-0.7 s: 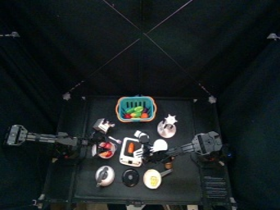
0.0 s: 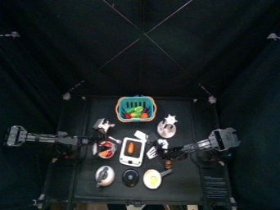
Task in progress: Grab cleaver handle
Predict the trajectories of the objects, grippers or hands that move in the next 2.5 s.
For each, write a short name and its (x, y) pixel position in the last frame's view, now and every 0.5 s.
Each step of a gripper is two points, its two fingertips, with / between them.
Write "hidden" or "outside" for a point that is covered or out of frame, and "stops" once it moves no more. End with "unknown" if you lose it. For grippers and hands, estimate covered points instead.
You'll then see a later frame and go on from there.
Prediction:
robot's left gripper: (111, 140)/(111, 149) (111, 136)/(112, 144) (110, 132)/(112, 141) stops
robot's right gripper: (148, 147)/(152, 144) (148, 144)/(152, 139) (147, 143)/(152, 137) (148, 146)/(152, 139) (148, 147)/(152, 140) (149, 145)/(151, 142)

